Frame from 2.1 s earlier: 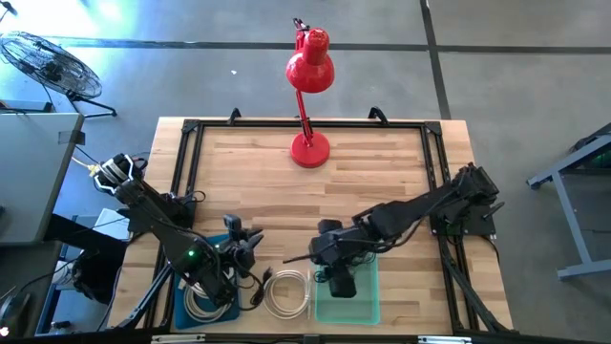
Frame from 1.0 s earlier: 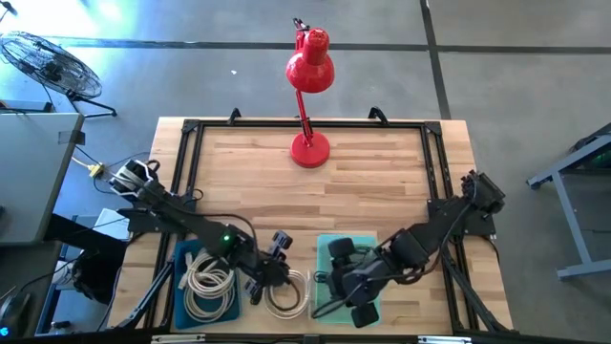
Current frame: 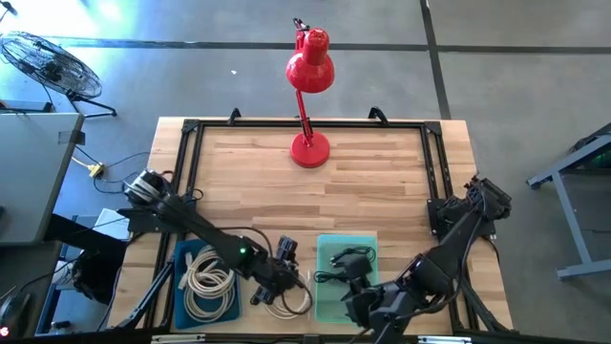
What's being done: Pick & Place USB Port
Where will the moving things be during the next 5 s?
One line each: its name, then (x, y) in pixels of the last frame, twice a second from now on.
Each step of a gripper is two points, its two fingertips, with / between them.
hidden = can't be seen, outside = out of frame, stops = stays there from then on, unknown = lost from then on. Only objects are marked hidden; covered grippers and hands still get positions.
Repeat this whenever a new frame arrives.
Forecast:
coiled white cable: (287, 293) (286, 287) (284, 281) (290, 267) (287, 242) (287, 240) (287, 241) (287, 243) (289, 245) (287, 244) (286, 241)
robot's left gripper: (299, 264)/(292, 280) (297, 260)/(291, 275) (297, 260)/(296, 261) (301, 246)/(301, 247) (282, 228)/(283, 228) stops
robot's right gripper: (347, 314)/(343, 301) (348, 314)/(344, 302) (348, 320)/(344, 307) (343, 305)/(342, 292) (346, 264)/(352, 252) (319, 260)/(323, 248) (305, 259)/(307, 247) (310, 248)/(313, 237) (313, 261)/(315, 249) (309, 253)/(312, 241) (297, 257)/(298, 247)

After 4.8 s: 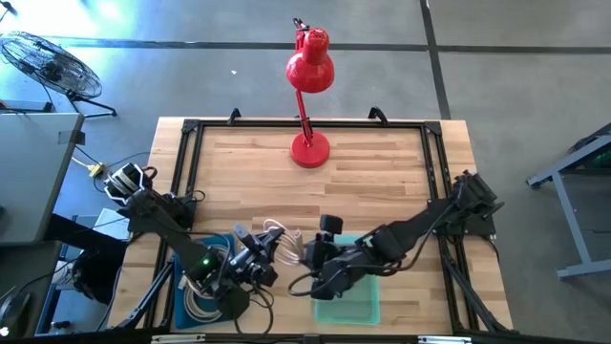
coiled white cable: (284, 243) (287, 238) (293, 239) (308, 248) (306, 261) (305, 262) (306, 262) (311, 264) (306, 259) (290, 245) (263, 240)
robot's left gripper: (285, 229)/(286, 229) (287, 230)/(287, 231) (293, 242)/(294, 247) (290, 251)/(289, 256) (289, 251)/(288, 257) (290, 246)/(291, 253) (297, 249)/(297, 257) (309, 251)/(309, 253) (306, 247)/(306, 248) (285, 230)/(286, 231) (248, 226)/(248, 227)
robot's right gripper: (299, 257)/(301, 246) (298, 253)/(298, 251) (312, 252)/(312, 250) (322, 264)/(322, 261) (327, 276)/(327, 274) (326, 278)/(326, 276) (326, 279)/(326, 277) (327, 283)/(327, 281) (330, 299)/(328, 288) (332, 294)/(331, 283) (337, 271)/(338, 261)

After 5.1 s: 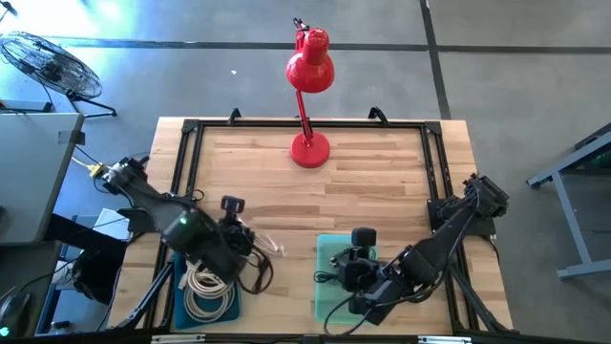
coiled white cable: (258, 241) (224, 270) (200, 286) (196, 292) (202, 297) (204, 297) stops
robot's left gripper: (244, 230)/(244, 230) (203, 278)/(203, 279) (184, 283)/(184, 284) (177, 287)/(177, 288) (189, 283)/(188, 287) (189, 279)/(188, 284) (196, 255)/(195, 261) (238, 237)/(238, 242) (254, 250)/(256, 256) (255, 264)/(257, 269) (274, 262)/(276, 267)
robot's right gripper: (337, 269)/(338, 259) (338, 260)/(339, 251) (342, 266)/(343, 257) (341, 269)/(341, 260) (340, 269)/(341, 260) (340, 270)/(341, 260) (339, 272)/(340, 263) (339, 273)/(340, 263) (340, 273)/(340, 263) (345, 282)/(345, 273) (349, 288)/(348, 278)

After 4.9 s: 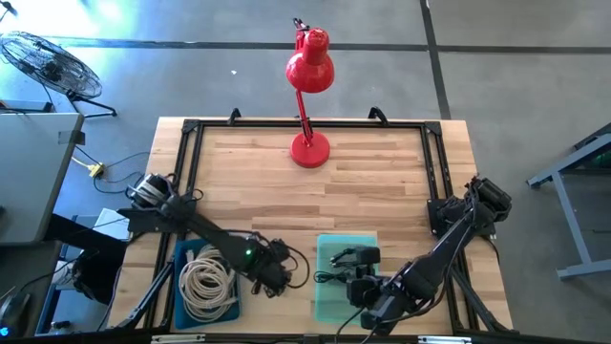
robot's left gripper: (271, 262)/(274, 267) (291, 265)/(293, 270) (298, 269)/(300, 273) (301, 267)/(303, 272) (298, 267)/(299, 272) (290, 272)/(292, 277) (276, 265)/(279, 270) (274, 264)/(281, 273) (275, 260)/(282, 270) (278, 260)/(278, 274) (274, 266)/(277, 278)

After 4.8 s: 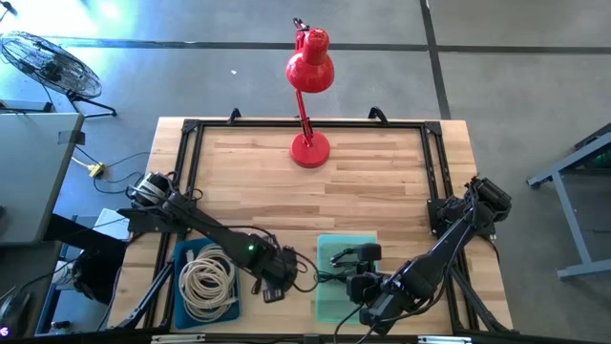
small black USB cable bundle: (261, 274) (261, 274) (261, 274) (261, 274) hidden (259, 273) (259, 273) (259, 273) (259, 273) (256, 271) (256, 262)
robot's left gripper: (280, 266)/(281, 279) (267, 260)/(270, 273) (254, 253)/(261, 264) (262, 269)/(270, 280) (263, 275)/(271, 285) (264, 271)/(272, 280) (265, 275)/(271, 281) (262, 268)/(267, 275) (256, 266)/(262, 273) (255, 266)/(260, 272) (267, 271)/(268, 272)
robot's right gripper: (349, 283)/(349, 274) (349, 283)/(349, 274) (352, 287)/(351, 277) (358, 296)/(357, 287) (365, 308)/(363, 298) (373, 320)/(370, 310) (378, 324)/(374, 314) stops

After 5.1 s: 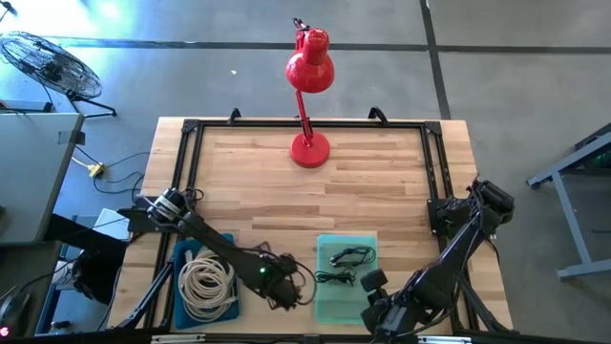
small black USB cable bundle: (256, 260) (293, 267) (330, 274) (345, 277) (350, 279) (350, 280) (348, 276) (365, 264) (369, 280) (364, 285) (357, 285)
robot's left gripper: (275, 271)/(275, 272) (324, 276)/(324, 278) (344, 275)/(343, 276) (342, 268)/(342, 269) (351, 274)/(351, 275) (351, 273)/(351, 274) (352, 279)/(350, 284) (352, 279)/(350, 284) (352, 264)/(351, 270) (352, 255)/(352, 261) (351, 261)/(349, 267)
robot's right gripper: (375, 322)/(371, 312) (362, 297)/(359, 287) (348, 270)/(349, 259) (364, 288)/(364, 277) (356, 295)/(354, 283) (351, 296)/(349, 287) (351, 289)/(351, 289) (370, 270)/(370, 269) (375, 290)/(375, 290) (357, 299)/(357, 299) (354, 291)/(354, 289)

